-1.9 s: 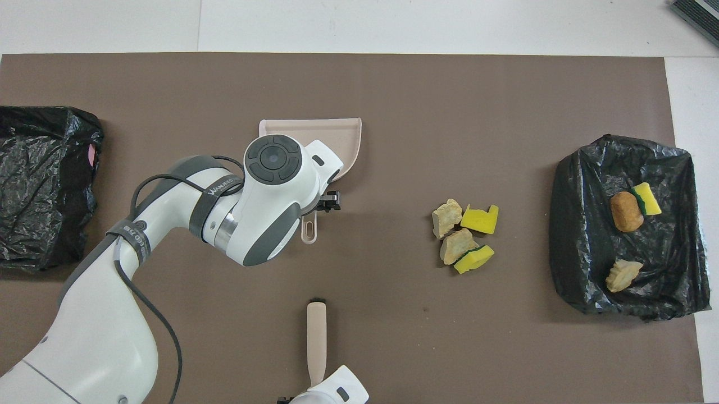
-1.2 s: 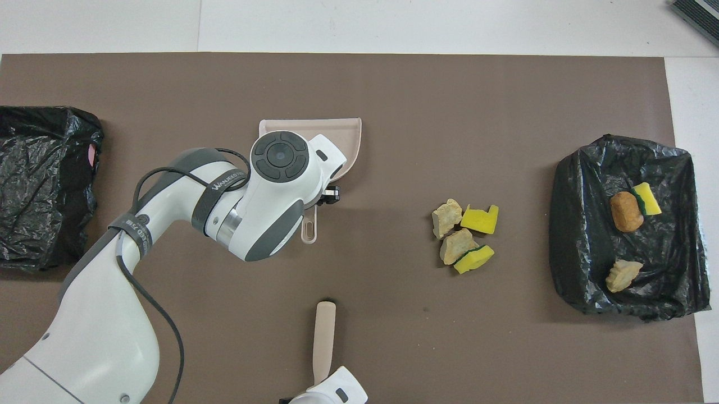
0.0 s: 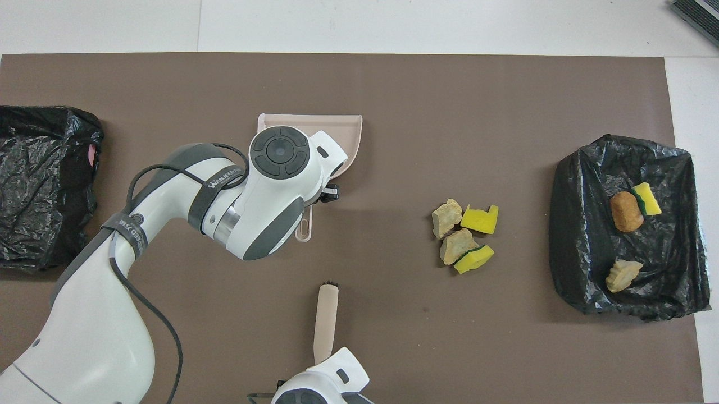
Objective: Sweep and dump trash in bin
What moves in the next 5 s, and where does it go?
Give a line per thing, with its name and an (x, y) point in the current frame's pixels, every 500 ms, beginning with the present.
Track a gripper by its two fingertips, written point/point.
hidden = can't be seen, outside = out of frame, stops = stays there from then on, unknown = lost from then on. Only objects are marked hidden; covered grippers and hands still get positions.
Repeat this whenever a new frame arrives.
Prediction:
beige dustpan: (309, 163) (307, 152) (315, 171) (323, 190) (332, 208) (339, 234) (338, 245) (334, 247) (332, 246) (329, 243) (326, 240)
beige hand brush: (322, 353) (424, 290) (478, 266) (520, 248) (507, 253) (459, 268) (409, 276) (391, 271) (432, 265) (461, 286) (402, 296)
notched yellow sponge piece: (480, 219) (480, 219) (480, 219) (479, 219) (476, 220) (428, 228) (377, 233) (352, 235) (347, 233) (343, 229) (338, 226)
oblong yellow sponge piece: (474, 259) (474, 259) (474, 259) (474, 259) (474, 259) (431, 271) (395, 279) (382, 281) (389, 279) (388, 275) (363, 274)
small pale bread piece: (446, 217) (446, 217) (446, 217) (446, 216) (445, 216) (415, 208) (388, 198) (381, 192) stops
bread piece with striped crust: (457, 245) (457, 245) (457, 245) (457, 245) (457, 245) (418, 256) (376, 266) (356, 270) (352, 270) (351, 265) (340, 262)
robot's left gripper: (301, 191)/(286, 190) (286, 190)/(273, 184) (280, 201)/(271, 190) (279, 216)/(274, 202) (286, 236)/(282, 222) (291, 254)/(288, 239) (291, 261)/(289, 247) (290, 261)/(287, 247) (287, 261)/(284, 247) (282, 259)/(279, 245) (281, 260)/(277, 246)
robot's right gripper: (355, 374)/(341, 373) (430, 323)/(417, 323) (498, 280)/(485, 282) (533, 271)/(520, 274) (505, 283)/(493, 285) (463, 296)/(451, 298) (416, 304)/(404, 305) (393, 299)/(381, 300) (458, 293)/(445, 295) (478, 322)/(465, 324) (416, 328)/(404, 329)

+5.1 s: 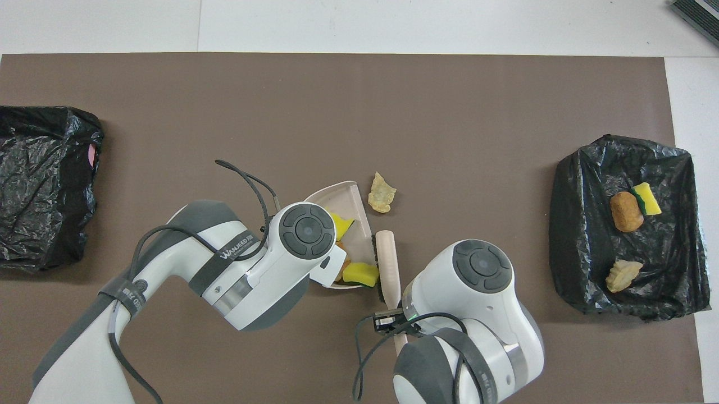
beige dustpan: (326, 240) (326, 240) (326, 239) (321, 233) (321, 233) (321, 233) (319, 234) (307, 238) (246, 219) (153, 200) (67, 184)
beige hand brush: (393, 297) (383, 276) (411, 237) (434, 189) (403, 198) (389, 212) (368, 238) (375, 231) (397, 242) (369, 294) (367, 310)
notched yellow sponge piece: (337, 226) (333, 217) (331, 216) (321, 210) (320, 210) (320, 210) (320, 216) (311, 215) (253, 189) (157, 170) (56, 156)
oblong yellow sponge piece: (359, 274) (351, 264) (357, 265) (353, 256) (352, 255) (351, 255) (343, 260) (323, 268) (261, 252) (175, 236) (85, 224)
small pale bread piece: (381, 193) (381, 193) (381, 193) (381, 193) (374, 196) (362, 207) (340, 227) (325, 235) (268, 219) (179, 199) (85, 183)
bread piece with striped crust: (338, 261) hidden hidden hidden hidden hidden hidden hidden (227, 227) (143, 216) (48, 205)
robot's left gripper: (281, 260)/(277, 246) (281, 260)/(277, 246) (280, 260)/(276, 246) (275, 261)/(269, 248) (274, 262)/(268, 249) (274, 263)/(268, 250) (268, 260)/(264, 247) (254, 253)/(252, 239) (189, 229)/(188, 213) (88, 223)/(84, 205) outside
robot's right gripper: (406, 329)/(394, 331) (393, 309)/(381, 311) (449, 232)/(437, 237) (450, 202)/(440, 209) (420, 212)/(411, 218) (394, 247)/(384, 252) (380, 263)/(370, 267) (394, 259)/(381, 261) (412, 268)/(399, 269) (378, 319)/(366, 320) (373, 339)/(360, 339)

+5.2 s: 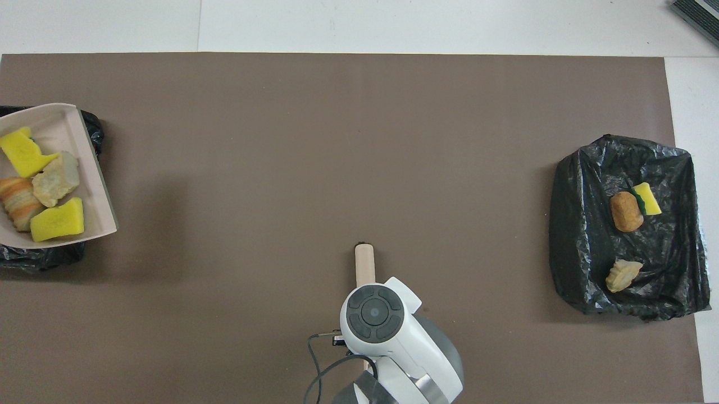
beige dustpan: (40, 180) (20, 178) (1, 171) hidden hidden (14, 170) (75, 165) (174, 153) (241, 144) (288, 132) (306, 130)
notched yellow sponge piece: (26, 151) (12, 156) (3, 168) (14, 168) (15, 168) hidden hidden hidden hidden (9, 167) (9, 167)
oblong yellow sponge piece: (57, 220) (35, 218) (6, 214) (23, 232) stops
small pale bread piece: (56, 178) (34, 176) (8, 174) (35, 191) (38, 192) (39, 193) hidden hidden (39, 193) stops
bread piece with striped crust: (19, 202) (7, 202) hidden (6, 203) (7, 207) (7, 211) (7, 211) hidden hidden (7, 211) (7, 211)
robot's left gripper: outside outside outside outside outside outside (14, 198)/(5, 182) (134, 200)/(120, 189) (225, 194)/(209, 188) (282, 181)/(266, 178) (326, 174)/(311, 174)
robot's right gripper: (375, 341)/(363, 341) (373, 341)/(361, 341) (376, 340)/(346, 341) (378, 318)/(334, 321) (424, 246)/(379, 249) (479, 188)/(431, 190) (541, 176)/(484, 178) (601, 180)/(536, 179) (659, 189)/(591, 186) (690, 190)/(622, 186) outside/(661, 202)

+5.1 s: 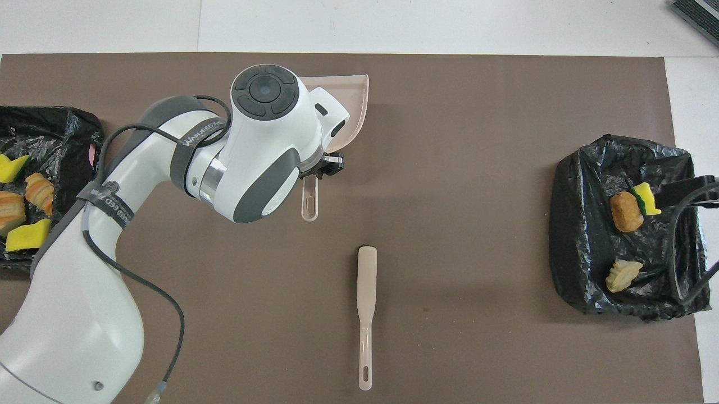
beige dustpan: (311, 129) (352, 138) (364, 145) stops
robot's left gripper: (339, 176)/(325, 176) (366, 181)/(352, 180) (366, 187)/(352, 186) (363, 190)/(349, 189) (365, 186)/(339, 184) (341, 178)/(296, 173) (272, 177)/(222, 176) (162, 179)/(103, 173) (69, 184)/(1, 175) (63, 193)/outside (60, 194)/outside

